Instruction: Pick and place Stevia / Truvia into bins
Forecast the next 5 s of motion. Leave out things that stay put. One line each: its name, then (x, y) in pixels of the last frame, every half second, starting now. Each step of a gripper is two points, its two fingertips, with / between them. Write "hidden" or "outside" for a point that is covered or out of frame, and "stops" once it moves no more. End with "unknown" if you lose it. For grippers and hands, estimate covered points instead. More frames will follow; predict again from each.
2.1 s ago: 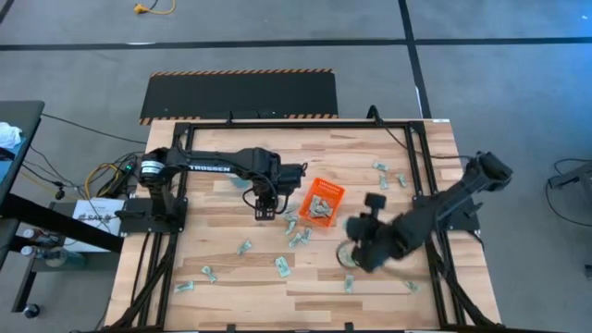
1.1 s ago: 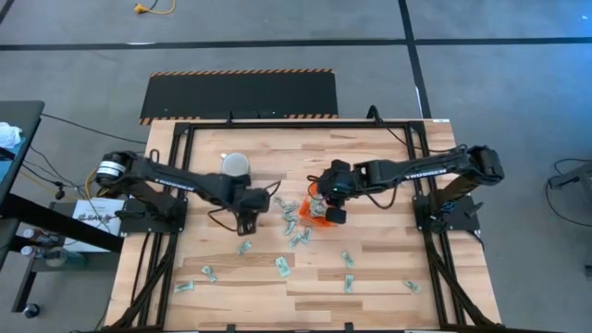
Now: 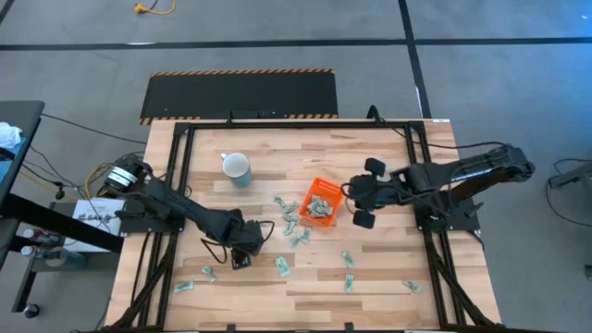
green sweetener packet: hidden hidden hidden hidden hidden (246, 244) hidden hidden hidden (314, 205) (315, 204)
robot's left gripper: (243, 240)/(245, 249) (243, 237)/(245, 246) (246, 235)/(248, 242) (243, 232)/(244, 239) (245, 231)/(247, 238) (247, 233)/(247, 233) (264, 220)/(264, 220) (315, 204)/(315, 204) (321, 197)/(321, 197) (321, 196)/(320, 198) (318, 190)/(317, 198)
robot's right gripper: (349, 197)/(351, 190) (360, 199)/(363, 191) (361, 202)/(363, 194) (361, 202)/(363, 194) (360, 202)/(363, 194) (360, 202)/(363, 194) (368, 200)/(371, 192) (378, 214)/(382, 207) (385, 235)/(388, 229) (402, 264)/(406, 258) (405, 276)/(408, 269)

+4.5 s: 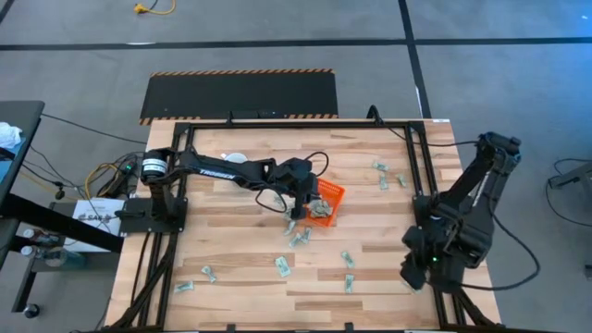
green sweetener packet: (412, 287) hidden hidden hidden hidden hidden hidden hidden (329, 194) hidden hidden
robot's left gripper: (321, 196)/(320, 198) (318, 190)/(317, 198) (317, 194)/(316, 202) (317, 196)/(316, 204) (317, 196)/(316, 204) (313, 195)/(312, 203) (286, 197)/(285, 205) (264, 199)/(264, 207) (274, 195)/(274, 203) (277, 199)/(276, 207) (277, 192)/(276, 204)
robot's right gripper: (402, 264)/(406, 258) (405, 276)/(408, 269) (411, 289)/(414, 283) (409, 288)/(412, 281) (408, 287)/(411, 281) (410, 280)/(410, 279) (381, 244)/(381, 244) (345, 203)/(345, 203) (327, 189)/(327, 188) (322, 193)/(323, 187) (339, 201)/(340, 194)

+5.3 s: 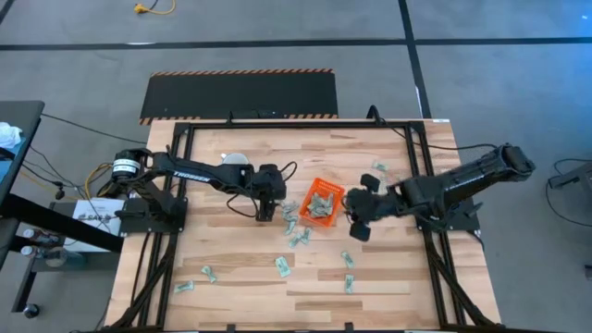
green sweetener packet: (280, 202) hidden hidden hidden hidden hidden hidden (319, 206) stops
robot's left gripper: (281, 192)/(280, 204) (281, 194)/(279, 205) (279, 198)/(279, 209) (279, 202)/(279, 202) (285, 192)/(285, 192) (319, 199)/(319, 199) (322, 203)/(322, 203) (317, 199)/(316, 207) (311, 202)/(310, 210) (305, 204)/(305, 212) (296, 203)/(296, 211)
robot's right gripper: (344, 212)/(346, 205) (349, 224)/(351, 216) (350, 225)/(352, 218) (350, 225)/(353, 218) (362, 232)/(365, 225) (367, 250)/(371, 243) (365, 249)/(369, 243) (358, 259)/(361, 252) (352, 262)/(355, 254) (347, 266)/(351, 256) (347, 261)/(349, 256)

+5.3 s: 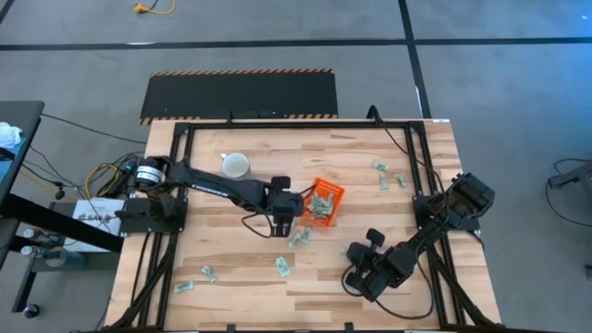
green sweetener packet: (347, 257) (344, 240) (329, 201) (322, 192) (323, 195) (324, 198) stops
robot's right gripper: (350, 253)/(350, 253) (344, 238)/(344, 238) (332, 203)/(332, 202) (323, 203)/(323, 202) (323, 202)/(324, 198) (348, 211)/(349, 207) (370, 217)/(372, 213) stops

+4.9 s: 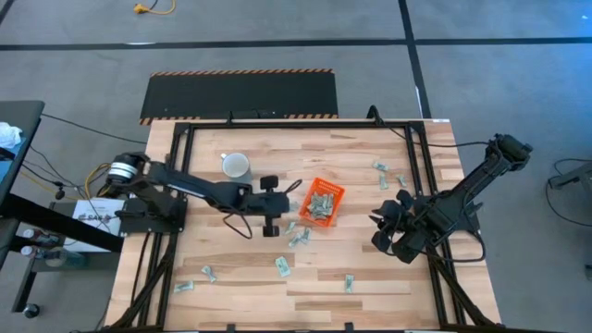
green sweetener packet: (292, 207) (307, 205) (311, 204) (314, 212) stops
green sweetener packet: (383, 182) (383, 182) (383, 182) hidden hidden hidden hidden hidden hidden hidden (344, 187)
robot's left gripper: (288, 207)/(288, 207) (307, 204)/(307, 204) (311, 201)/(311, 201) (313, 199)/(313, 204) (306, 196)/(305, 204) (303, 203)/(302, 210) (304, 202)/(303, 210) (304, 202)/(303, 210) (304, 202)/(303, 210) (302, 199)/(301, 207) (292, 206)/(292, 213)
robot's right gripper: (370, 216)/(372, 212) (369, 214)/(372, 210) (370, 198)/(373, 196) (374, 178)/(378, 177) (377, 174)/(383, 172) (383, 181)/(393, 178) (383, 183)/(393, 181) (379, 184)/(388, 183) (378, 184)/(386, 182) (374, 182)/(375, 181) (342, 191)/(343, 190)

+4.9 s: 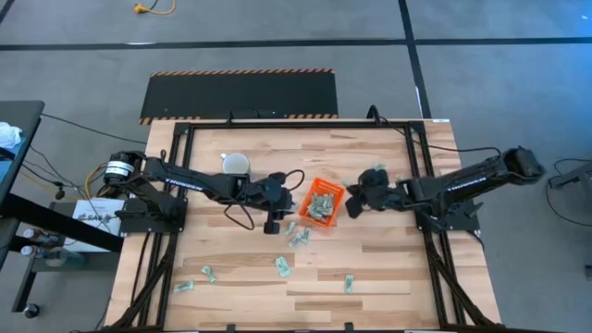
green sweetener packet: (347, 185) (332, 195) (327, 199) stops
green sweetener packet: hidden (291, 206) (291, 206) (291, 206) (291, 206) (294, 207) (302, 207) (310, 208) (316, 209) (318, 212) (319, 213)
robot's left gripper: (295, 205)/(294, 212) (286, 205)/(286, 212) (283, 204)/(283, 212) (288, 198)/(288, 209) (286, 201)/(287, 206) (287, 206)/(287, 206) (288, 196)/(288, 196) (311, 205)/(311, 205) (314, 208)/(314, 208) (313, 206)/(312, 213) (310, 205)/(309, 214)
robot's right gripper: (347, 188)/(348, 187) (333, 199)/(333, 198) (330, 202)/(332, 197) (330, 199)/(334, 191) (330, 198)/(333, 191) (330, 197)/(333, 191) (334, 187)/(338, 181) (352, 179)/(358, 176) (380, 181)/(387, 179) (388, 181)/(394, 179) (395, 183)/(405, 182)

